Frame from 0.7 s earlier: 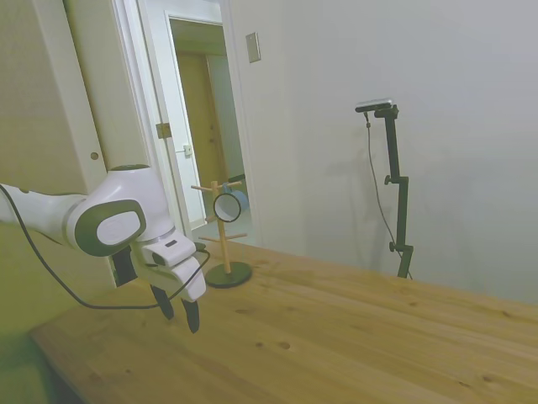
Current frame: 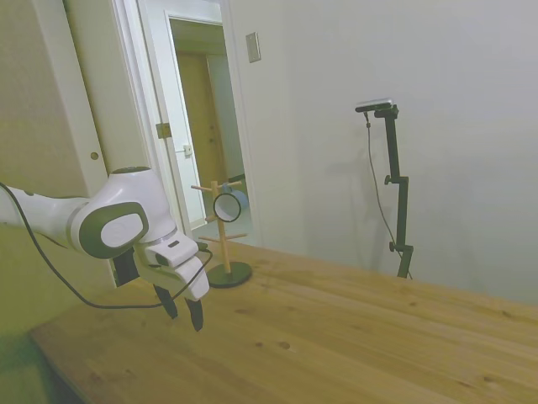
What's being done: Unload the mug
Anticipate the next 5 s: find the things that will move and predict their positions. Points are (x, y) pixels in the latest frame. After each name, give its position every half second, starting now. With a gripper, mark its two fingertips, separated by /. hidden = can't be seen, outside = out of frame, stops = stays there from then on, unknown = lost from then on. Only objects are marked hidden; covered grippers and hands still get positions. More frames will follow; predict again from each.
gripper: (199, 327)/(176, 316) (217, 304)/(193, 299) (226, 271)/(202, 271) (233, 234)/(211, 238) (246, 211)/(224, 216) (245, 207)/(224, 212) (242, 205)/(219, 211) (251, 202)/(228, 208) (253, 201)/(229, 208) (258, 200)/(233, 206) (259, 201)/(234, 207)

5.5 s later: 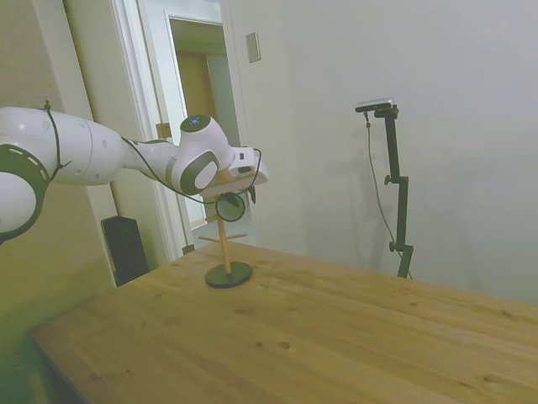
blue enamel mug: (233, 205) (235, 202) (236, 199) (241, 197) (247, 202) (214, 228) (206, 254) (215, 279) (227, 306) stops
gripper: (254, 201)/(239, 205) (247, 202)/(242, 203) (246, 201)/(246, 201) (254, 192)/(254, 192) (267, 194)/(267, 194) (230, 222)/(230, 222) (222, 249)/(221, 249) (231, 277)/(231, 277) (242, 304)/(242, 304) (242, 308)/(242, 308) (249, 297)/(240, 296)

